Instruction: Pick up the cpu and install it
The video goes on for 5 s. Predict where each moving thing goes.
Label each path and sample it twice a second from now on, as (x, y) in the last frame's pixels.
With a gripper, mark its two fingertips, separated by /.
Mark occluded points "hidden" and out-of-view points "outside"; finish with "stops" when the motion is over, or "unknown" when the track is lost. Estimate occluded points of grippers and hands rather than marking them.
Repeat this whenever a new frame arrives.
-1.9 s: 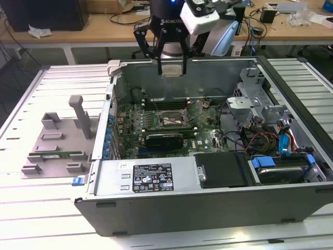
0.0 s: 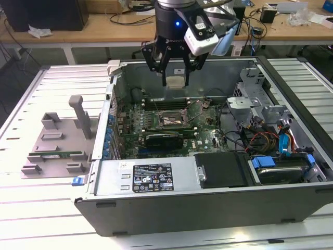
silver CPU chip: (175, 82) (175, 85) (175, 88) (175, 92) (175, 97) (175, 101) (175, 104) (175, 106) stops
gripper: (185, 84)/(166, 84) (185, 87)/(166, 87) (185, 91)/(167, 91) (185, 93)/(167, 94) (184, 98)/(167, 98) (184, 102)/(167, 103) (183, 106)/(167, 106) (183, 107)/(167, 108) stops

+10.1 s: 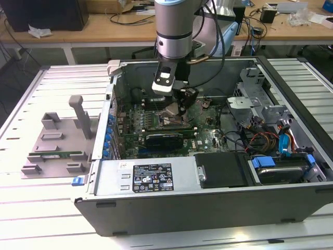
gripper: (181, 114)/(170, 106) (180, 115)/(171, 106) (179, 116)/(171, 106) (178, 116)/(172, 106) (177, 117)/(173, 107) (176, 117)/(174, 107) (176, 118)/(174, 107) stops

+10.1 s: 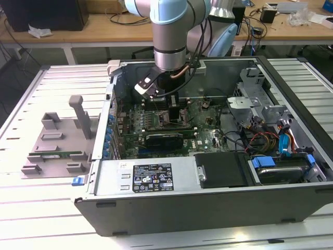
gripper: (173, 124)/(171, 114) (173, 124)/(171, 114) (173, 124)/(171, 114) (173, 124)/(171, 114) (173, 124)/(171, 114) (173, 125)/(171, 113) (173, 122)/(171, 110) (173, 120)/(171, 109) (173, 118)/(172, 113) (172, 115)/(172, 115) (172, 115)/(172, 115)

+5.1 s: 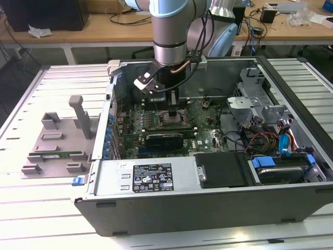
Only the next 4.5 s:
gripper: (172, 115)/(172, 115) (172, 116)/(172, 116) (172, 117)/(172, 117) (172, 117)/(172, 117) (172, 115)/(172, 115) (172, 111)/(172, 110) (173, 100)/(173, 100) (173, 94)/(173, 94) (173, 91)/(173, 91) (173, 89)/(173, 89)

